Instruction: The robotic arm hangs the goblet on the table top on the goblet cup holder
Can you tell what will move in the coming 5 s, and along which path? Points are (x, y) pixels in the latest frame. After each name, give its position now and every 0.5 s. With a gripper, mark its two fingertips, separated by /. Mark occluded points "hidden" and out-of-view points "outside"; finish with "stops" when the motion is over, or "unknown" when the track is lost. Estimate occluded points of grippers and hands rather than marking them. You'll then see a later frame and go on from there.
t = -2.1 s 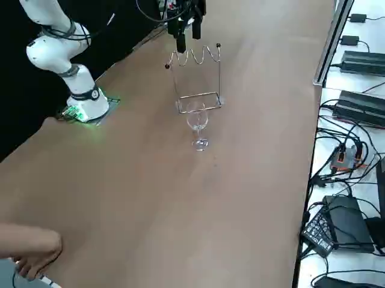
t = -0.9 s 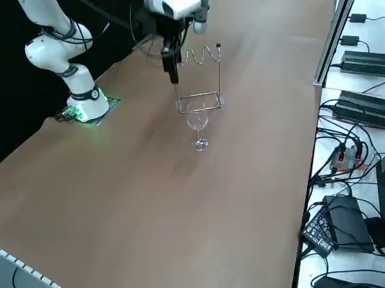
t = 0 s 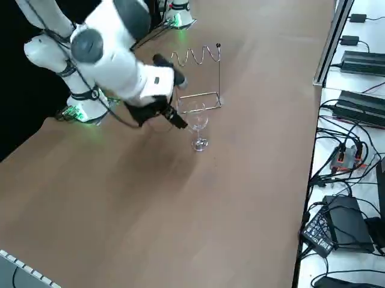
black robot gripper: (185, 127)/(174, 112) (190, 137)/(179, 121) (194, 148)/(183, 129) (199, 155)/(187, 135) (205, 152)/(194, 134) (211, 149)/(199, 132) (213, 147)/(202, 131) (214, 147)/(203, 130) (215, 146)/(205, 130) stops

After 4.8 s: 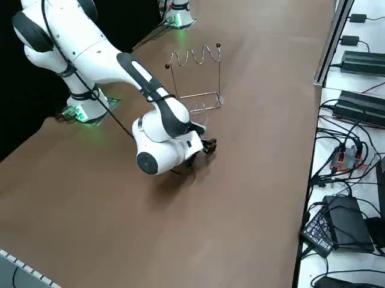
clear glass goblet: (198, 125) (198, 125) (200, 126) (202, 127) (203, 129) (204, 131) (210, 128) (216, 129) (222, 132) (225, 133) (222, 127)
black robot gripper: (216, 145)/(205, 130) (215, 143)/(207, 133) (213, 143)/(207, 136) (211, 143)/(208, 139) (211, 145)/(209, 141) (212, 148)/(210, 143) (217, 148)/(214, 144) (221, 146)/(218, 142) (224, 144)/(221, 139) (224, 141)/(222, 136) (216, 135)/(216, 130)

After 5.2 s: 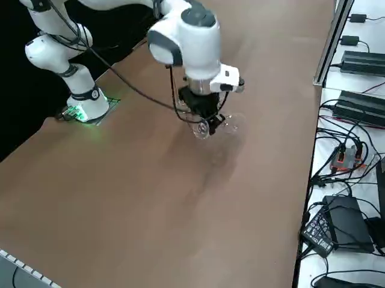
clear glass goblet: (220, 125) (211, 117) (202, 108) (199, 100) (202, 92) (205, 84) (209, 78) (214, 73) (217, 73) (220, 74) (220, 71)
black robot gripper: (212, 133)/(214, 127) (201, 120)/(202, 115) (189, 108)/(191, 103) (185, 96)/(188, 91) (189, 86)/(192, 81) (193, 75)/(196, 71) (197, 67)/(201, 63) (201, 61)/(205, 58) (204, 62)/(208, 59) (208, 63)/(212, 59) (209, 60)/(213, 57)

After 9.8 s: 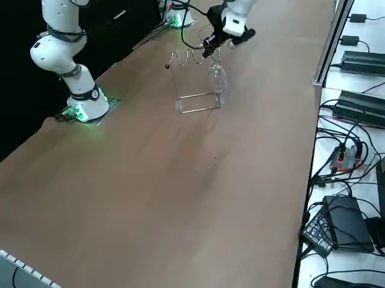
clear glass goblet: (215, 69) (215, 67) (214, 66) (210, 68) (209, 72) (212, 82) (211, 81) stops
black robot gripper: (205, 58)/(209, 54) (205, 55)/(209, 52) (205, 54)/(211, 50) (204, 55)/(213, 49) (203, 55)/(215, 49) (204, 57)/(216, 50) (208, 65)/(220, 55) (212, 73)/(223, 60) (213, 75)/(225, 61) (204, 62)/(219, 47) (192, 56)/(208, 42)

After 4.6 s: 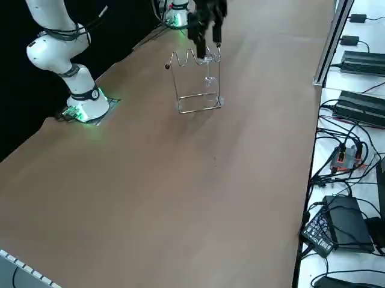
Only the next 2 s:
black robot gripper: (202, 58)/(218, 44) (188, 55)/(205, 41) (175, 52)/(191, 38) stops

